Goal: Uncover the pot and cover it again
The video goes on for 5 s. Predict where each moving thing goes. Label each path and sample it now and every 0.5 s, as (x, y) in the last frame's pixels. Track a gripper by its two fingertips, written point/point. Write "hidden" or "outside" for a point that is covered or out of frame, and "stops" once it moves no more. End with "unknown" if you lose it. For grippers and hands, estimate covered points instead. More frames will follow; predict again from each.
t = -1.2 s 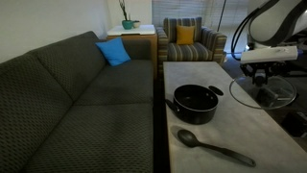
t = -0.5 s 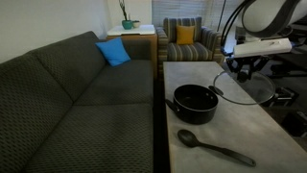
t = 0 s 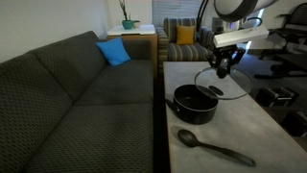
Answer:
glass pot lid: (224, 83) (212, 93) (207, 93) (204, 89) (201, 89) (201, 95) (200, 96) (200, 98) (198, 96) (198, 94) (199, 92)
gripper: (227, 73)/(218, 75) (215, 83)/(207, 85) (211, 85)/(204, 88) (206, 75)/(200, 77) (207, 79)/(201, 81) (206, 87)/(200, 88) (206, 86)/(200, 88) (206, 90)/(200, 92) (203, 86)/(197, 89) (202, 85)/(197, 88) (203, 83)/(198, 86)

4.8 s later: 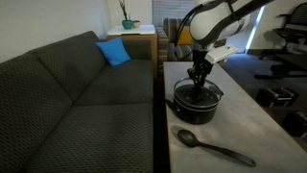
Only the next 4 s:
glass pot lid: (198, 92) (200, 92) (200, 92) (195, 94) (196, 95) (204, 101) (207, 104) stops
black cooking pot: (195, 104) (195, 104) (195, 104) (195, 104) (196, 104) (203, 109) (206, 111) stops
gripper: (202, 83)/(197, 86) (204, 83)/(199, 86) (204, 84)/(199, 86) (199, 86)/(194, 89) (201, 87)/(196, 90) (209, 92)/(204, 95) (213, 96)/(207, 98) (214, 92)/(200, 97) (206, 84)/(190, 89)

